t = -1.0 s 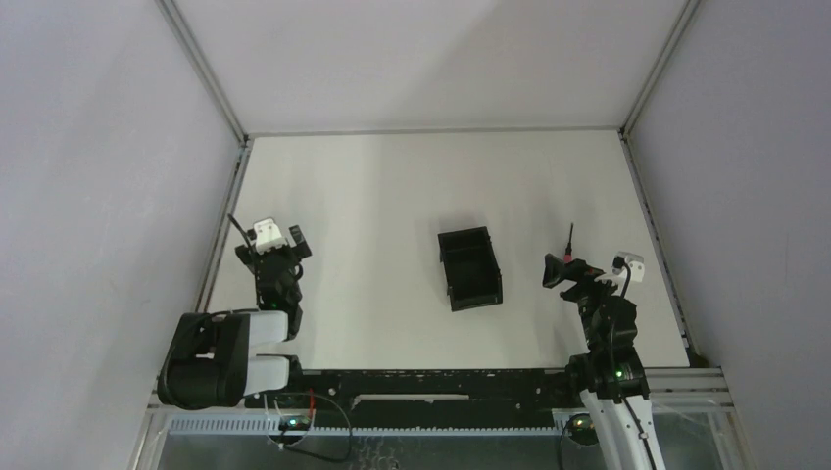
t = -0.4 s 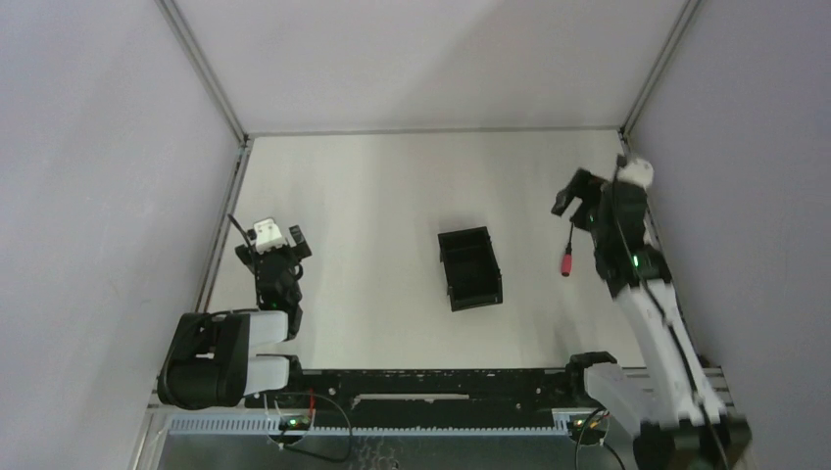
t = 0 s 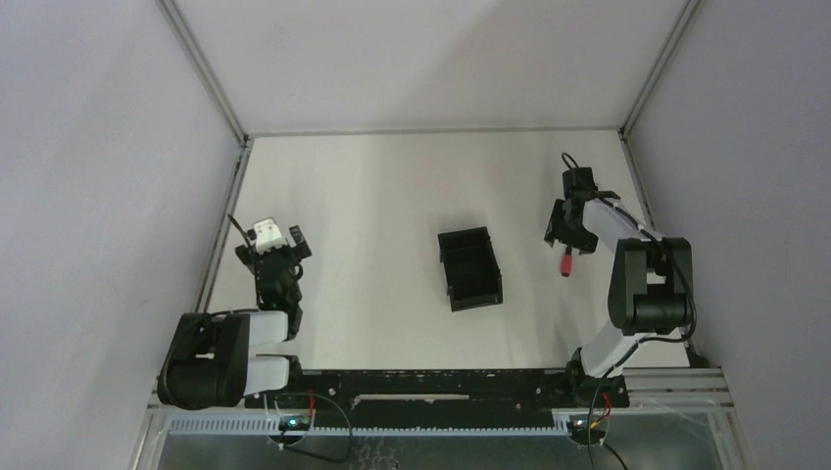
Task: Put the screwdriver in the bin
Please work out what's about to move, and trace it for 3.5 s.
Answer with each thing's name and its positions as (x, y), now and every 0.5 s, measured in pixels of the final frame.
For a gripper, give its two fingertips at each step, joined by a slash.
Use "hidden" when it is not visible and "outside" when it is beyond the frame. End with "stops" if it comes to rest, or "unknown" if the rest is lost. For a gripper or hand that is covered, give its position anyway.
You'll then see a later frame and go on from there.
red-handled screwdriver: (569, 251) (561, 240) (553, 219) (515, 240) (469, 271) stops
right gripper: (549, 244)/(583, 253) (554, 240)/(567, 243) (546, 219)/(559, 220) (510, 243)/(521, 240) (467, 276)/(476, 268) (485, 272)/(498, 268) (510, 261)/(530, 263) (534, 262)/(554, 271)

